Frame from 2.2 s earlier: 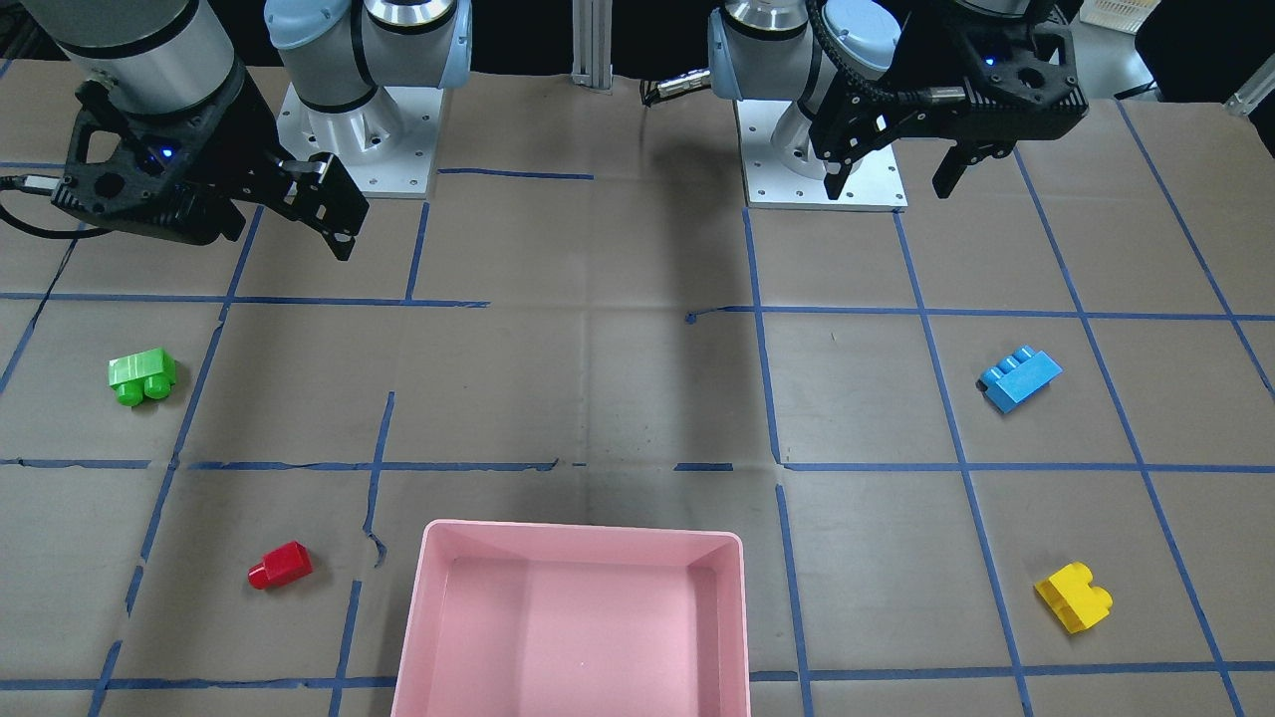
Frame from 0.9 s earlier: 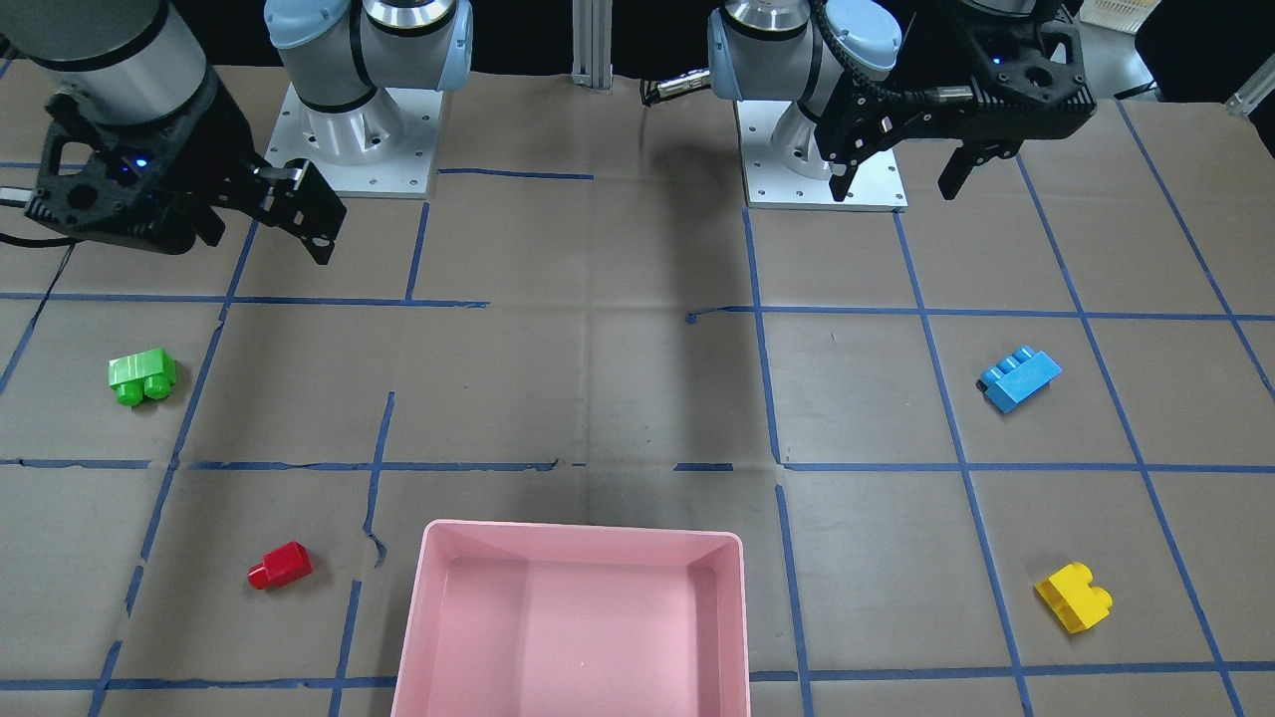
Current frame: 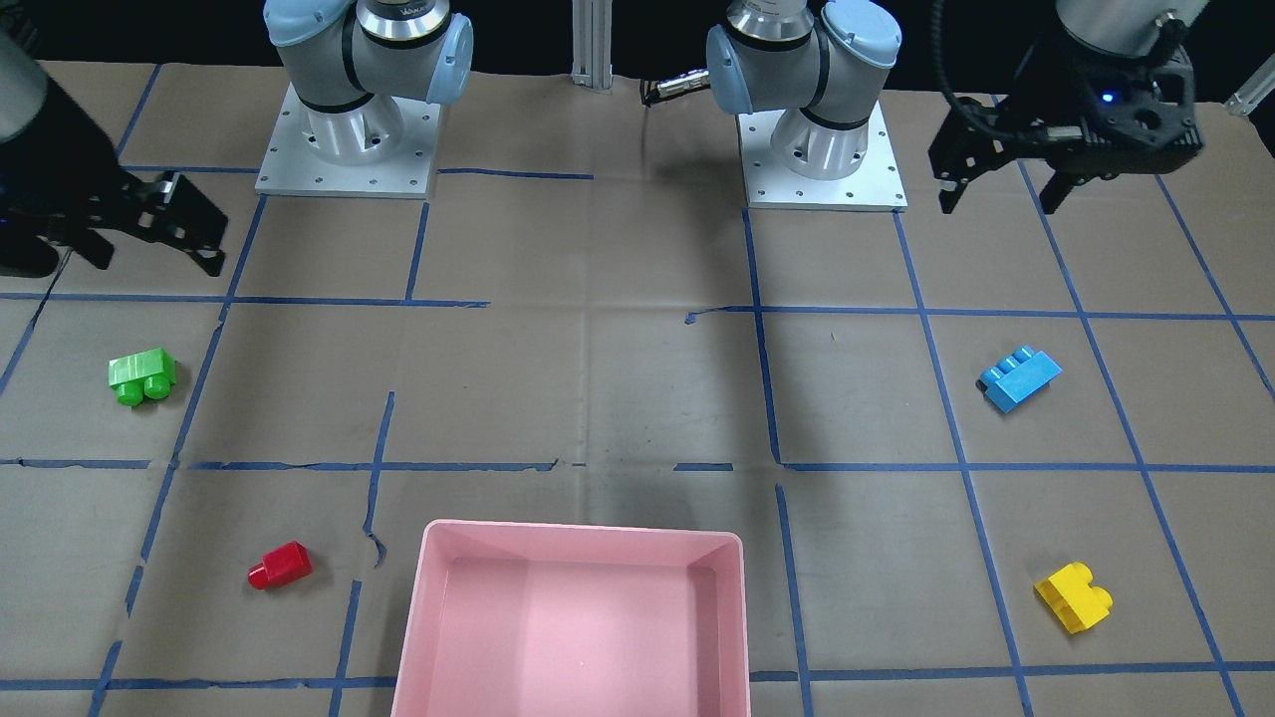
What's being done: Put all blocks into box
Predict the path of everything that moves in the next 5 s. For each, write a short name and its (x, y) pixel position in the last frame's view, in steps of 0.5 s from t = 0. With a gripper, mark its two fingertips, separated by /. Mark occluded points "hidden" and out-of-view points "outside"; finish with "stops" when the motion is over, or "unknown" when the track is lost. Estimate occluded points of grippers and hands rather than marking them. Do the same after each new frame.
green block: (141, 376) (141, 376) (141, 376) (141, 376) (141, 376) (141, 376) (142, 377) (145, 378) (145, 379) (107, 388) (90, 373)
blue block: (1018, 378) (1018, 378) (1018, 378) (1018, 378) (1018, 378) (1018, 378) (1018, 378) (1018, 378) (1019, 380) (1035, 403) (976, 455)
robot's left gripper: (1037, 209)/(945, 207) (1101, 227)/(1012, 211) (1111, 270)/(1031, 239) (1097, 349)/(1031, 308) (1088, 390)/(1029, 345) (1059, 400)/(1005, 357) (1038, 403)/(987, 360) (1028, 402)/(982, 362) (1020, 398)/(986, 370) (1043, 416)/(1004, 388) (1006, 469)/(956, 445)
robot's right gripper: (218, 269)/(115, 262) (82, 276)/outside (29, 335)/outside (106, 364)/(21, 391) (160, 360)/(83, 385) (168, 369)/(93, 394) (184, 367)/(113, 391) (187, 367)/(118, 391) (178, 374)/(126, 391) (155, 383)/(100, 398) (87, 380)/(23, 389)

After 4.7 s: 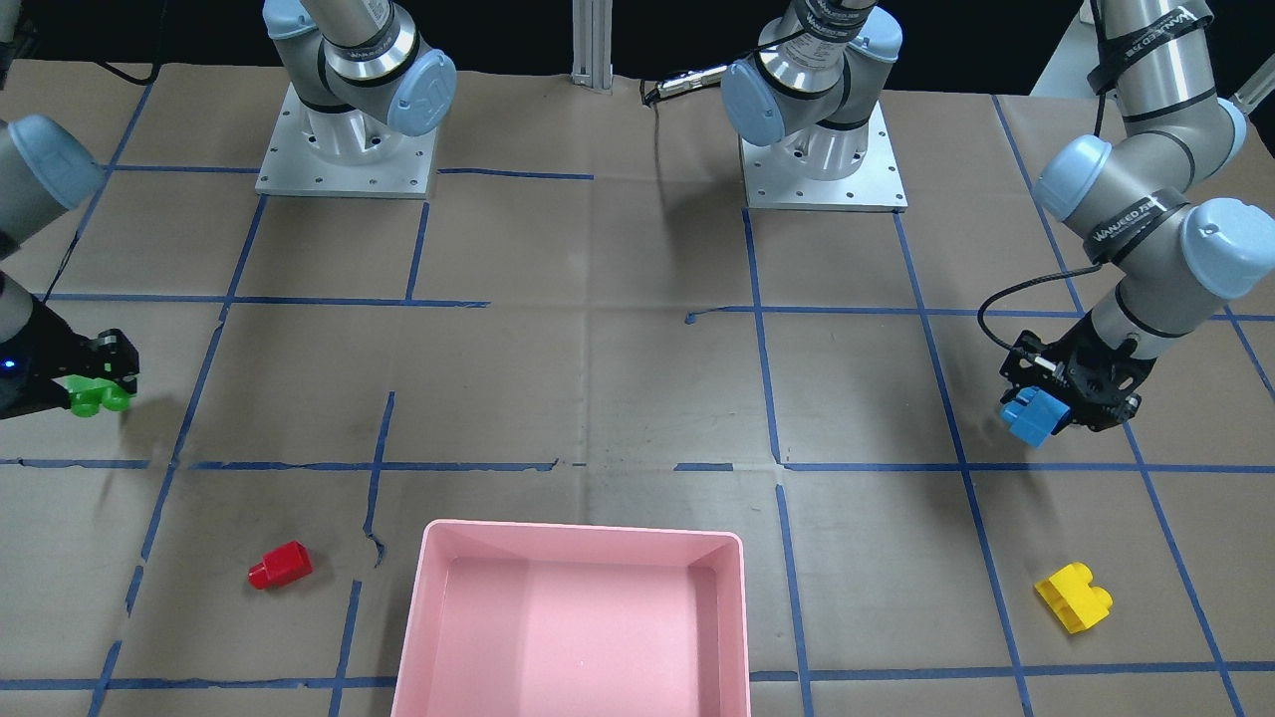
green block: (96, 390) (88, 365) (80, 340) (84, 320) (125, 316) (181, 331) (306, 437) (434, 541) (524, 610) (552, 635) (549, 639)
blue block: (1040, 410) (947, 475) (854, 540) (765, 600) (692, 645) (632, 681) stops
robot's left gripper: (1043, 429)/(1000, 402) (974, 488)/(920, 466) (840, 561)/(778, 545) (704, 653)/(636, 647) (689, 647)/(587, 644) (817, 628)/(722, 610) (1028, 555)/(941, 541) (1083, 545)/(1022, 566) (1108, 566)/(1059, 600) stops
robot's right gripper: (134, 388)/(76, 401) (73, 371)/(7, 379) (87, 337)/(13, 336) (179, 318)/(103, 309) (196, 317)/(121, 308) (203, 337)/(128, 329) (307, 441)/(235, 435) (484, 551)/(412, 546) (542, 614)/(476, 609) (551, 610)/(458, 602) (511, 576)/(412, 565)

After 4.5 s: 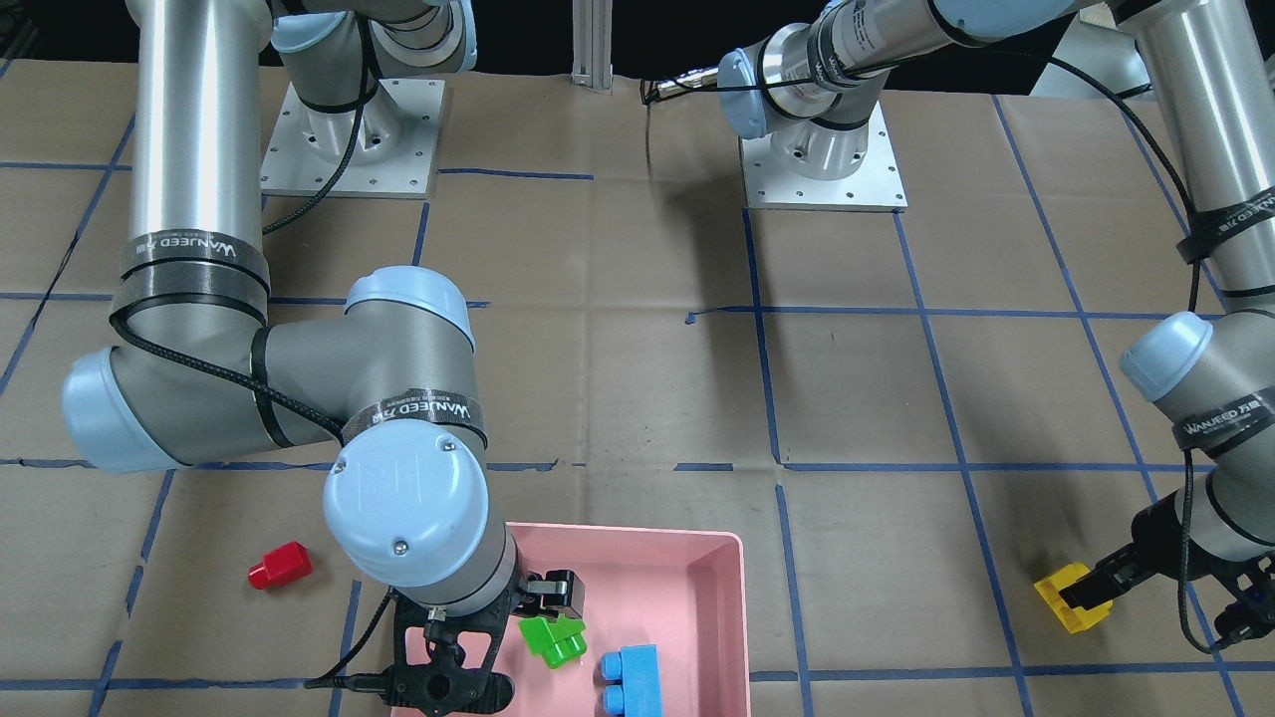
yellow block: (1074, 596) (1075, 595) (1076, 594) (1078, 594) (1090, 597) (1039, 606) (864, 627) (729, 629) (670, 604) (633, 590) (631, 590)
robot's left gripper: (1112, 567)/(1063, 601) (1105, 572)/(1057, 605) (1104, 577)/(1056, 610) (1088, 585)/(1055, 608) (1098, 589)/(1066, 611) (1040, 595)/(1006, 622) (842, 610)/(805, 650) (683, 616)/(641, 658) (668, 612)/(621, 657) (690, 586)/(617, 642) (759, 459)/(666, 475)
robot's right gripper: (551, 610)/(459, 603) (515, 577)/(416, 566) (340, 593)/(241, 570) (220, 603)/(134, 561) (209, 628)/(155, 562) (246, 638)/(210, 571) (268, 617)/(233, 553) (277, 604)/(245, 544) (276, 601)/(251, 549) (276, 595)/(258, 558) (271, 591)/(261, 570)

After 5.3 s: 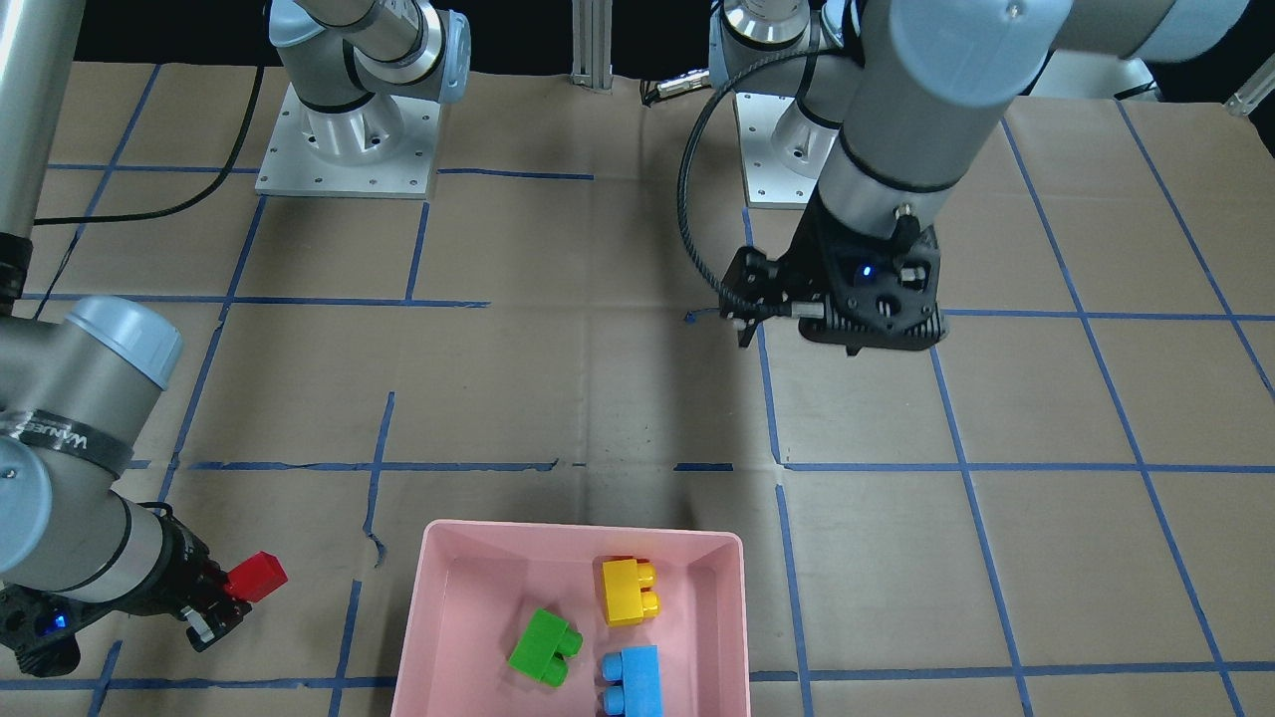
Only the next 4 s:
red block: (253, 580) (363, 566) (472, 553) (512, 602) (547, 656) (576, 701) stops
robot's left gripper: (842, 350)/(745, 342) (899, 281)/(801, 265) (908, 275)/(809, 258) (909, 266)/(810, 249) (908, 262)/(809, 245) (901, 250)/(804, 233) (899, 235)/(804, 221) stops
robot's right gripper: (246, 611)/(235, 589) (289, 615)/(270, 595) (467, 597)/(440, 584) (547, 644)/(515, 638) (546, 659)/(479, 652) (464, 623)/(370, 603) (379, 472)/(277, 458) (355, 311)/(248, 302) (352, 267)/(249, 258)

